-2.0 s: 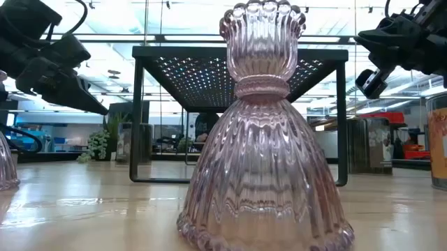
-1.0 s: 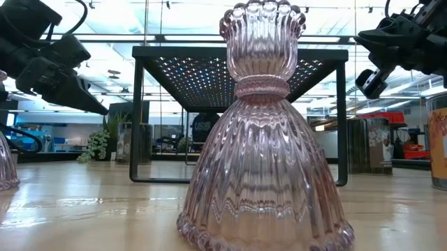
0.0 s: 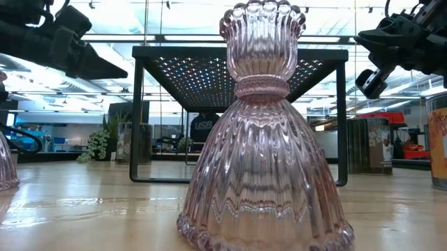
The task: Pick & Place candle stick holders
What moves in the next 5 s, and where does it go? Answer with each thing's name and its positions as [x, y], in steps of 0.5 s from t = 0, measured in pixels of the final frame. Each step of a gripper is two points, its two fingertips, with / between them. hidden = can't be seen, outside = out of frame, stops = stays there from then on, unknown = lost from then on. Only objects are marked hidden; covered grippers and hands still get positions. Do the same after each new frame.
robot's left gripper: [127, 75]/[127, 75] [128, 70]/[128, 70] [131, 39]/[131, 37] [131, 38]/[131, 36] [131, 41]/[131, 39] [131, 40]/[131, 39] [131, 45]/[131, 43] stops
robot's right gripper: [357, 36]/[355, 39] [347, 39]/[345, 42] [330, 56]/[330, 58] [329, 0]/[329, 3] [333, 70]/[336, 70] [321, 101]/[325, 101] [310, 121]/[319, 123] [297, 130]/[307, 131] [296, 141]/[306, 142] [291, 137]/[302, 138] [284, 138]/[295, 139]

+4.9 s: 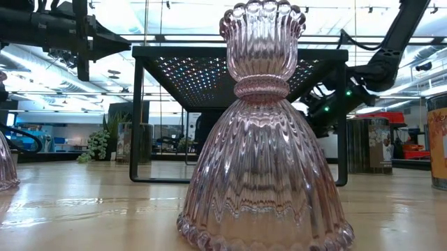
robot's right gripper: [288, 140]/[299, 141] [277, 144]/[288, 144] [281, 146]/[287, 145] [281, 145]/[287, 145] [286, 123]/[292, 123] [293, 88]/[300, 90] [281, 53]/[285, 59] [259, 29]/[262, 37] [243, 27]/[246, 33] [228, 47]/[233, 52] [229, 45]/[234, 50]

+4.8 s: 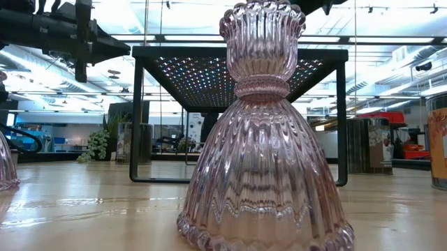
robot's right gripper: [228, 43]/[233, 48] [228, 49]/[233, 55] [224, 66]/[229, 70] [221, 75]/[226, 78] [220, 75]/[225, 79] [221, 76]/[226, 80] [217, 81]/[222, 85] [219, 81]/[224, 85] [218, 83]/[227, 89] [217, 81]/[225, 87] [221, 77]/[230, 83]

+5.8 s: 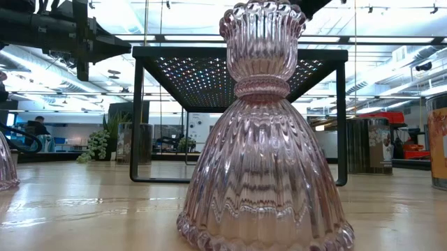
pink glass candlestick holder: [264, 136] [264, 136] [264, 136] [264, 136] [264, 136] [264, 136] [264, 136] [264, 136] [255, 136] [208, 138] [172, 133]
robot's right gripper: [244, 41]/[250, 52] [305, 21]/[304, 51] outside/[359, 10] outside outside/[433, 70] outside/[358, 86] outside/[336, 86] outside/[320, 84] outside/[300, 100] outside/[234, 114] [172, 31]/[202, 117]

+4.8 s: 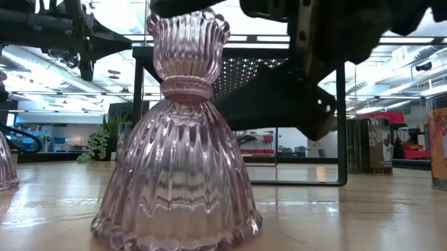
pink glass candlestick holder: [180, 139] [161, 124] [142, 108] [180, 79] [233, 48] [274, 25] [273, 32] [272, 38] hidden hidden hidden
robot's left gripper: [132, 45]/[132, 44] [132, 48]/[132, 46] [132, 48]/[132, 47] [132, 49]/[132, 48] [132, 52]/[132, 51] stops
robot's right gripper: [174, 18]/[207, 118] [176, 49]/[192, 95] [172, 50]/[184, 84] outside outside [259, 10]/[263, 20] [265, 36]/[269, 41] [264, 51]/[268, 54] [266, 69]/[271, 72] [265, 62]/[270, 66] [262, 69]/[267, 73]

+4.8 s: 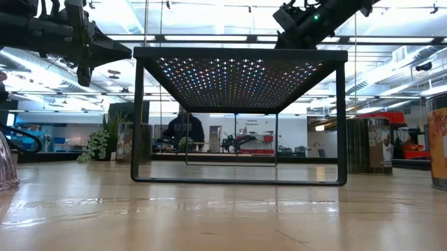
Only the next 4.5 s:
robot's left gripper: [131, 55]/[131, 53] [131, 55]/[131, 53] [131, 55]/[131, 53] [131, 55]/[131, 53] [131, 55]/[131, 53] [131, 55]/[131, 53] [131, 55]/[131, 53] [131, 55]/[131, 53] [131, 54]/[131, 53] [98, 25]/[97, 22]
robot's right gripper: [265, 68]/[269, 71] [263, 70]/[267, 74] [262, 71]/[266, 75] [257, 76]/[261, 80] [255, 78]/[260, 81] [255, 79]/[265, 86] [254, 78]/[264, 85] [259, 68]/[267, 76] [276, 65]/[283, 73] [309, 66]/[314, 78]

